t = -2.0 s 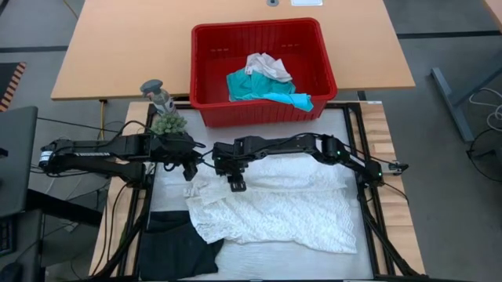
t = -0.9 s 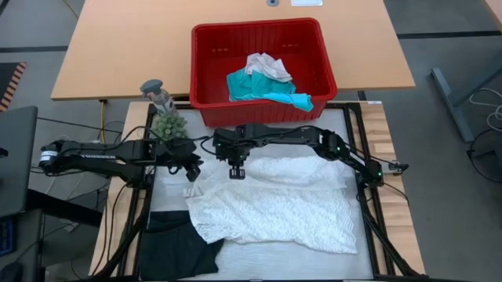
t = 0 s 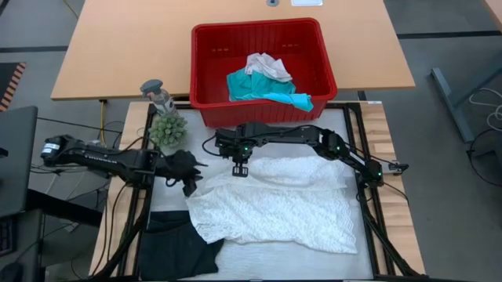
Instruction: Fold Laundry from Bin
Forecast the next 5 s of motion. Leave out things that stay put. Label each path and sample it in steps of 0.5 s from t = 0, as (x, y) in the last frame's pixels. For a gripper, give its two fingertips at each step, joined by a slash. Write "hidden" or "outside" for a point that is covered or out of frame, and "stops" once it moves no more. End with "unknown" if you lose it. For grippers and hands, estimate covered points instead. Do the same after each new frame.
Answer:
robot's left gripper: (201, 173)/(203, 177) (202, 171)/(203, 182) (204, 170)/(204, 183) (208, 174)/(208, 187) (208, 174)/(209, 181) (209, 167)/(209, 167) (202, 163)/(202, 163) (204, 168)/(204, 169) (199, 161)/(201, 165) (213, 171)/(215, 174) (205, 174)/(207, 176)
robot's right gripper: (237, 161)/(237, 161) (236, 161)/(236, 161) (235, 161)/(235, 161) (236, 161)/(236, 161) (236, 161)/(236, 161) (236, 161)/(236, 161) (237, 161)/(237, 161) (238, 159)/(238, 158) (240, 160)/(240, 158) (239, 163)/(240, 161) (246, 159)/(247, 156)

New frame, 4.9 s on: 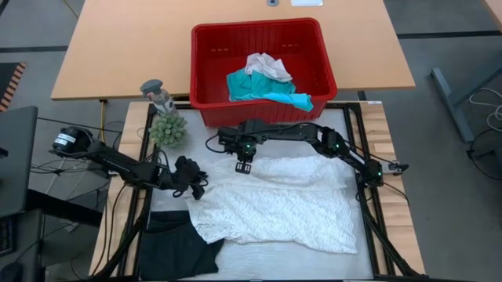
robot's left gripper: (207, 174)/(208, 176) (205, 176)/(206, 178) (207, 172)/(208, 174) (212, 200)/(210, 203) (203, 233)/(197, 239) (218, 236)/(210, 240) (217, 238)/(214, 240) (218, 230)/(218, 230) (213, 211)/(213, 211) stops
robot's right gripper: (245, 159)/(246, 157) (258, 152)/(259, 150) (279, 143)/(279, 143) (268, 186)/(269, 184) (285, 232)/(286, 220) (295, 244)/(298, 231) (298, 249)/(302, 236) (299, 246)/(304, 234) (311, 248)/(316, 236) (317, 254)/(321, 242) (325, 251)/(329, 239)

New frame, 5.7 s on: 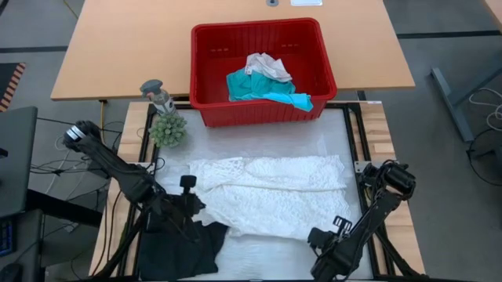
white lace garment: (271, 197) (271, 194) (270, 191) (269, 188) (268, 185) stops
robot's left gripper: (206, 206)/(206, 206) (202, 195)/(202, 195) (203, 190)/(203, 190) (205, 186)/(205, 186) (209, 178)/(209, 178) (212, 175)/(212, 175) (208, 177)/(208, 179) (203, 171)/(205, 180) (207, 167)/(210, 175) (212, 183)/(213, 192) (214, 185)/(215, 193)
robot's right gripper: (331, 239)/(331, 238) (323, 213)/(323, 213) (317, 200)/(317, 200) (318, 193)/(319, 193) (331, 183)/(331, 183) (326, 178)/(327, 177) (321, 180)/(324, 177) (320, 181)/(327, 174) (325, 176)/(332, 169) (333, 196)/(342, 190) (332, 200)/(340, 194)

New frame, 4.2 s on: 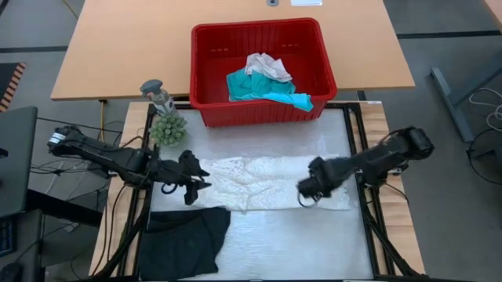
white lace garment: (268, 183) (268, 183) (268, 183) (268, 183) (268, 183) (268, 183) (268, 183) (268, 183) (268, 180) (268, 175) (267, 171)
robot's left gripper: (210, 175)/(212, 184) (213, 184)/(214, 193) (214, 185)/(215, 193) (214, 184)/(215, 193) (214, 186)/(215, 195) (207, 198)/(208, 207) (198, 191)/(201, 200) (205, 201)/(207, 207) (203, 196)/(203, 196) (199, 188)/(199, 188) (200, 180)/(200, 180)
robot's right gripper: (327, 183)/(335, 176) (332, 198)/(340, 192) (336, 198)/(340, 195) (345, 184)/(345, 184) (339, 173)/(345, 169) (335, 163)/(343, 158) (292, 175)/(297, 170) (286, 182)/(286, 182) (285, 181)/(285, 181) (287, 180)/(287, 180) (284, 170)/(284, 169)

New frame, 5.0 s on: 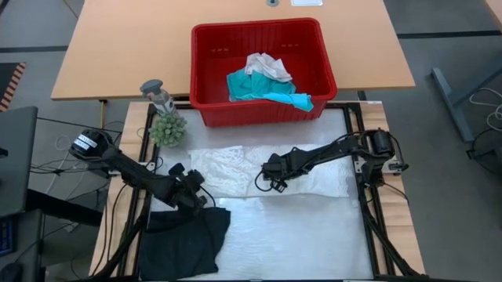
robot's left gripper: (200, 180)/(200, 180) (206, 176)/(208, 178) (203, 174)/(210, 178) (206, 174)/(212, 176) (210, 174)/(210, 174) (210, 179)/(210, 179) (211, 176)/(213, 178) (205, 175)/(210, 179) (207, 179)/(207, 179) (206, 181)/(210, 183) (206, 181)/(212, 183)
robot's right gripper: (284, 170)/(284, 169) (277, 165)/(278, 163) (277, 167)/(279, 165) (277, 168)/(279, 166) (281, 174)/(282, 172) (279, 174)/(280, 172) (274, 171)/(276, 169) stops

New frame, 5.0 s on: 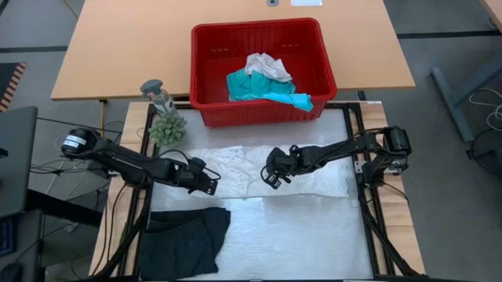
robot's left gripper: (206, 181)/(212, 183) (213, 185)/(213, 185) (214, 192)/(214, 192) (210, 190)/(210, 190) (211, 193)/(214, 195) (213, 187)/(216, 192) (213, 156)/(217, 161) (219, 169)/(222, 176) (228, 169)/(230, 175) (220, 140)/(221, 145) (196, 123)/(194, 130)
robot's right gripper: (275, 168)/(276, 166) (275, 167)/(276, 165) (274, 167)/(276, 165) (274, 167)/(276, 165) (272, 168)/(273, 166) (266, 171)/(267, 169) (252, 169)/(253, 167) (251, 162)/(253, 160) (236, 157)/(236, 154) (290, 127)/(290, 124) (331, 138)/(330, 135)

